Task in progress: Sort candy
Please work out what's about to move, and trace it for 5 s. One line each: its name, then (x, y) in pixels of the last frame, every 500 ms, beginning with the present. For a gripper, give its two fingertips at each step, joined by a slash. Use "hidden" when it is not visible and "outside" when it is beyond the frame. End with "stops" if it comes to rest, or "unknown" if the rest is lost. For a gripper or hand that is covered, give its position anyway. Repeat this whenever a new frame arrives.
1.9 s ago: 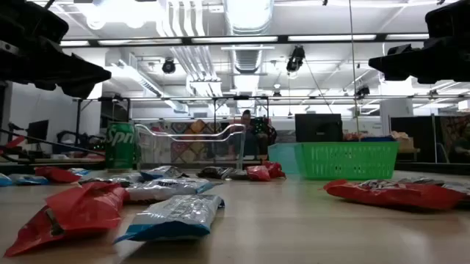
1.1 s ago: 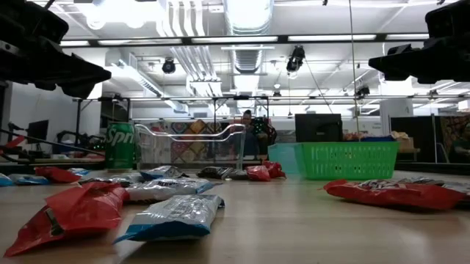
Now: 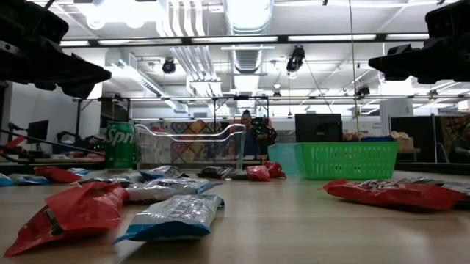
red candy packet: (57, 175) (57, 175) (57, 175) (57, 175) (57, 175) (57, 175) (57, 175) (57, 175) (59, 175) (61, 175) (74, 145)
robot's left gripper: (108, 76)/(102, 73) outside outside outside (126, 28)/(125, 21) (111, 63)/(106, 55) (62, 117)/(53, 113) (45, 150)/(27, 154) (65, 160)/(49, 168) (58, 178)/(54, 181) (70, 147)/(70, 147)
robot's right gripper: (381, 73)/(370, 74) (373, 76)/(365, 78) (366, 77)/(362, 84) (365, 78)/(361, 83) (359, 59)/(360, 66) (366, 74)/(363, 83) (375, 91)/(371, 99) stops

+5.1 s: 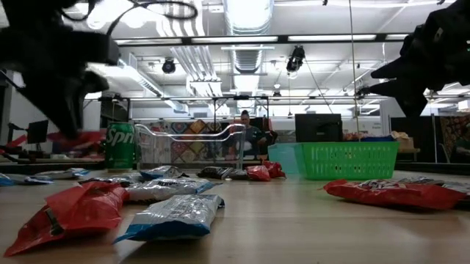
red candy packet: (77, 138) (115, 79) (180, 40) (194, 110) (187, 149) (203, 164) stops
robot's left gripper: (77, 136)/(77, 136) (116, 76)/(116, 76) (184, 38)/(184, 38) (197, 110)/(197, 110) (186, 128)/(189, 130) (184, 100)/(189, 100) (197, 29)/(198, 20) (197, 33)/(197, 25) (201, 28)/(201, 24) (204, 29)/(206, 26) (205, 32)/(207, 30)
robot's right gripper: (373, 86)/(371, 97) (369, 70)/(365, 80) (365, 54)/(361, 64) (365, 56)/(361, 66) (365, 56)/(361, 67) (364, 57)/(360, 69) (361, 79)/(359, 92) (416, 106)/(421, 114) outside outside outside

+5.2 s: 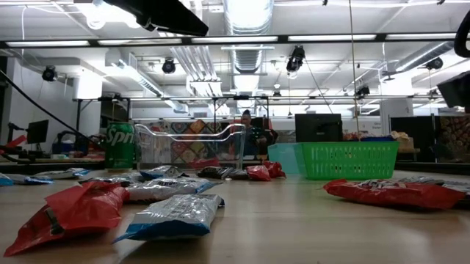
dark brown candy bar: hidden hidden hidden hidden hidden (468, 158) (405, 125) (352, 109) (335, 141) (327, 172) (327, 172)
robot's left gripper: (206, 32)/(207, 30) (206, 32)/(207, 30) (206, 30)/(209, 27) (207, 31)/(209, 28) (207, 31)/(209, 28) (207, 31)/(209, 28) (207, 31)/(209, 28) (207, 31)/(209, 27) (207, 31)/(209, 27) (204, 37)/(207, 33) (173, 87)/(177, 81)
robot's right gripper: outside outside outside outside outside outside (391, 99)/(391, 100) (338, 108)/(338, 108) (324, 118)/(322, 115) (324, 111)/(322, 107) (325, 103)/(326, 103)

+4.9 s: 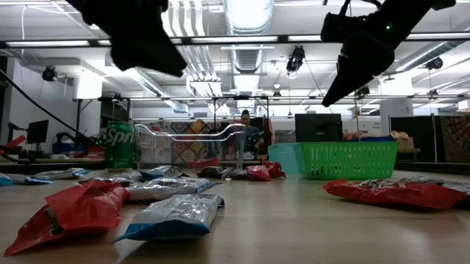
silver and blue candy packet: (162, 173) (162, 173) (162, 173) (162, 173) (158, 172) (200, 98) (240, 70) (262, 87) (284, 104) hidden hidden
robot's left gripper: (181, 75)/(184, 69) (165, 131)/(172, 127) (165, 147)/(177, 147) (160, 167)/(174, 171) (165, 172)/(165, 172) (204, 93)/(204, 93) (262, 49)/(263, 49) (279, 74)/(279, 74) (289, 100)/(291, 100) (280, 105)/(287, 106) (254, 91)/(257, 92)
robot's right gripper: (325, 103)/(325, 103) (321, 99)/(321, 99) (318, 95)/(319, 96) (318, 95)/(319, 96) (319, 95)/(319, 96) (332, 87)/(329, 94) (366, 54)/(354, 65) (319, 17)/(322, 23) (319, 15)/(322, 22) (320, 18)/(323, 25) (328, 30)/(328, 37)

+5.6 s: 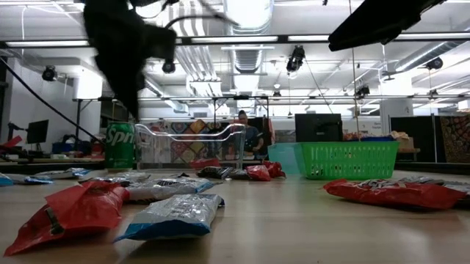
silver and blue candy packet: (63, 174) (63, 174) (63, 174) (63, 174) (65, 174) (64, 172) (92, 151) (181, 93) (271, 36) (283, 39) (281, 41)
robot's left gripper: (134, 121)/(133, 118) (62, 148)/(54, 151) (48, 163)/(34, 171) (71, 162)/(60, 170) (82, 168)/(74, 176) (80, 174)/(79, 174) (113, 145)/(113, 145) (218, 21)/(218, 21) (268, 16)/(268, 16) (282, 12)/(282, 12) (284, 11)/(284, 11)
robot's right gripper: (332, 41)/(331, 48) (332, 42)/(331, 48) (331, 41)/(331, 48) (329, 37)/(329, 44) (328, 35)/(328, 43) (329, 35)/(329, 43) (328, 32)/(328, 41) (300, 29)/(304, 37) (275, 21)/(284, 30) (278, 28)/(289, 36) (282, 35)/(283, 35)

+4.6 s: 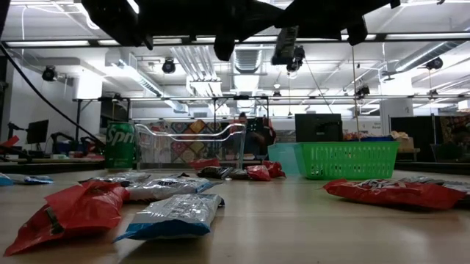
silver and blue candy packet: (286, 40) (283, 40) (292, 58) (298, 91) hidden hidden hidden hidden hidden hidden hidden
robot's left gripper: (283, 13)/(283, 13) (283, 11)/(283, 11) (248, 40)/(248, 40) (192, 86)/(192, 86) (161, 110)/(161, 110) (154, 101)/(154, 98) (170, 116)/(178, 109) (178, 141)/(188, 138) (168, 172)/(184, 175) (172, 182)/(183, 185) (193, 152)/(193, 152)
robot's right gripper: (278, 29)/(289, 36) (282, 35)/(283, 35) (299, 49)/(300, 49) (300, 97)/(301, 97) (296, 105)/(303, 106) (287, 90)/(293, 92) (288, 70)/(293, 75) (289, 70)/(294, 75) (289, 70)/(294, 75) (290, 71)/(295, 75) (296, 58)/(299, 64)

